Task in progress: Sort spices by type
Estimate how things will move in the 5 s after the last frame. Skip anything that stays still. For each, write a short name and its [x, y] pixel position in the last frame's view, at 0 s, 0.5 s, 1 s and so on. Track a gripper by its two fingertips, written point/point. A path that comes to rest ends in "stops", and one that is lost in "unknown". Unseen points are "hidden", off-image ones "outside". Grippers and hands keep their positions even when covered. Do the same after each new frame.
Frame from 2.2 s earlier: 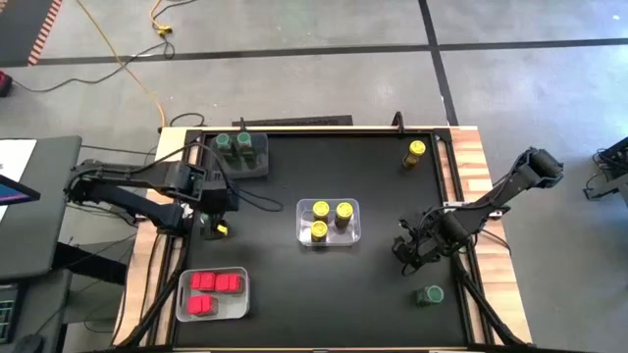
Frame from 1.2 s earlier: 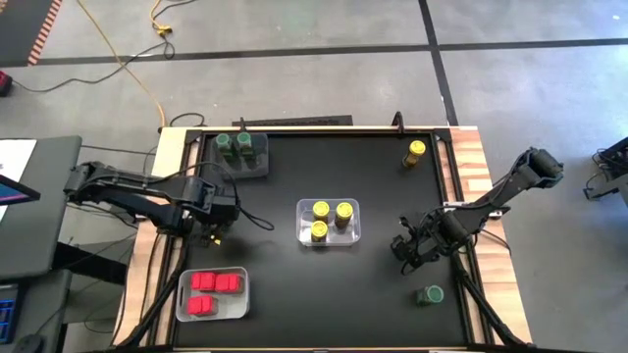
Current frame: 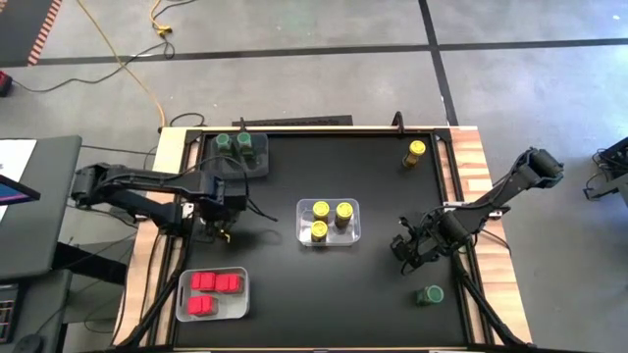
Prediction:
green-capped spice jar: [209, 228] [209, 228] [210, 226] [225, 188] [235, 160] [233, 157] [229, 159] [229, 159] stops
robot's left gripper: [215, 215]/[210, 232] [214, 215]/[210, 231] [211, 215]/[208, 226] [233, 176]/[233, 189] [238, 152]/[236, 162] [231, 156]/[230, 167] [227, 159]/[226, 169] [227, 157]/[225, 167] [227, 161]/[225, 171] stops

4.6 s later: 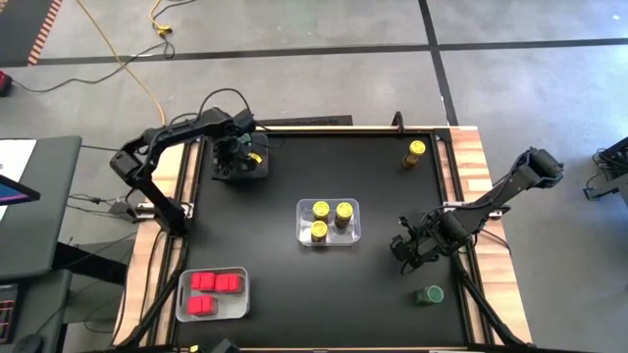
robot's left gripper: [229, 162]/[227, 172] [228, 163]/[226, 173] [231, 161]/[229, 171] [230, 162]/[229, 173] [231, 159]/[229, 170] [229, 157]/[228, 169] [229, 156]/[228, 170] [228, 154]/[229, 169] [232, 153]/[233, 168] [243, 139]/[245, 156] [264, 138]/[268, 155]

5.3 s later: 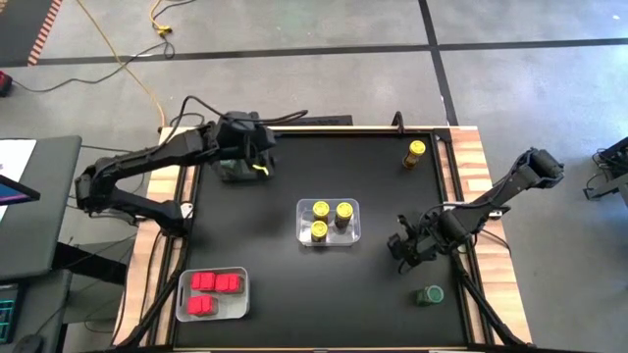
green-capped spice jar: [429, 295] [429, 295] [429, 295] [429, 295] [429, 295] [429, 295] hidden hidden hidden hidden [374, 210]
robot's left gripper: [282, 136]/[287, 154] [290, 139]/[294, 159] [296, 156]/[299, 175] [304, 202]/[303, 222] [302, 225]/[300, 244] [276, 229]/[270, 247] [261, 240]/[251, 258] stops
robot's right gripper: [390, 239]/[407, 227] [390, 240]/[408, 230] [394, 239]/[413, 231] [405, 244]/[425, 235] [424, 249]/[447, 242] [420, 281]/[445, 277] [421, 291]/[446, 288] [422, 298]/[447, 295] [419, 300]/[441, 298] [408, 289]/[424, 287] [371, 210]/[385, 204]

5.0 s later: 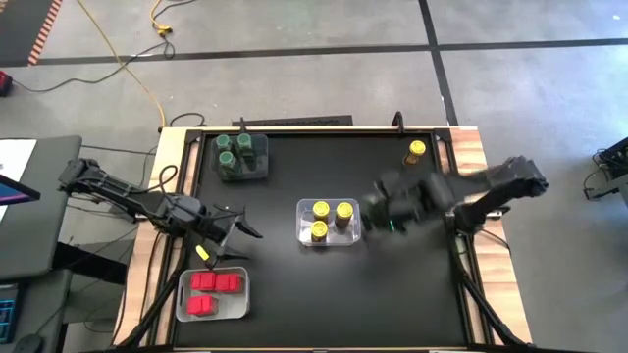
green-capped spice jar: [374, 210] [346, 176] [329, 156] [329, 159] stops
robot's left gripper: [262, 239]/[253, 258] [269, 203]/[265, 222] [268, 184]/[269, 202] [266, 175]/[269, 192] [266, 175]/[269, 193] [266, 176]/[269, 193] [266, 176]/[269, 193] [266, 183]/[269, 198] [265, 181]/[269, 195] [267, 160]/[275, 172] [298, 141]/[310, 152]
robot's right gripper: [371, 210]/[385, 204] [326, 160]/[336, 153] [330, 165]/[339, 157] [327, 166]/[336, 157] [326, 165]/[336, 156] [326, 167]/[337, 155] [341, 154]/[355, 143] [358, 202]/[370, 188] [381, 242]/[391, 227] [379, 224]/[388, 210] [372, 202]/[383, 189]

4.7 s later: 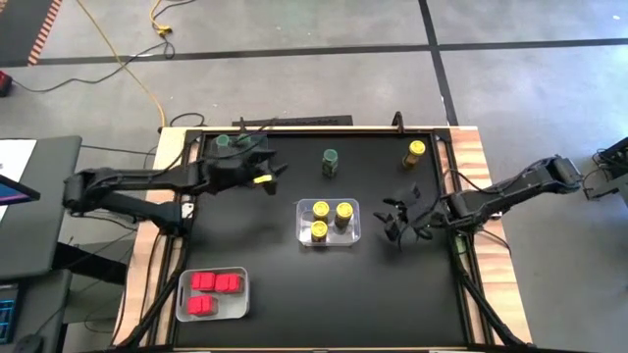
robot's left gripper: [279, 151]/[289, 163] [314, 135]/[327, 146] [325, 124]/[342, 137] [327, 126]/[345, 137] [319, 126]/[336, 131] [323, 134]/[341, 143] [322, 143]/[341, 152] [325, 145]/[343, 154] [326, 153]/[344, 164] stops

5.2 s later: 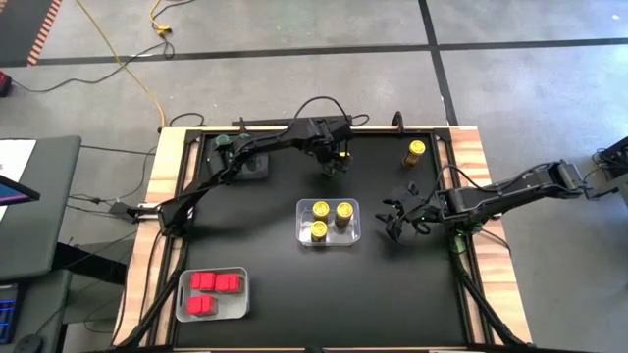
green-capped spice jar: [330, 163] [330, 162] [330, 162] [333, 158] [322, 143] [283, 143] [252, 159] [246, 164] stops
robot's left gripper: [326, 157]/[339, 164] [327, 157]/[337, 162] [329, 156]/[339, 161] [330, 151]/[339, 157] [317, 133]/[326, 141] [285, 125]/[289, 137] [264, 141]/[267, 153] [256, 156]/[256, 168] stops

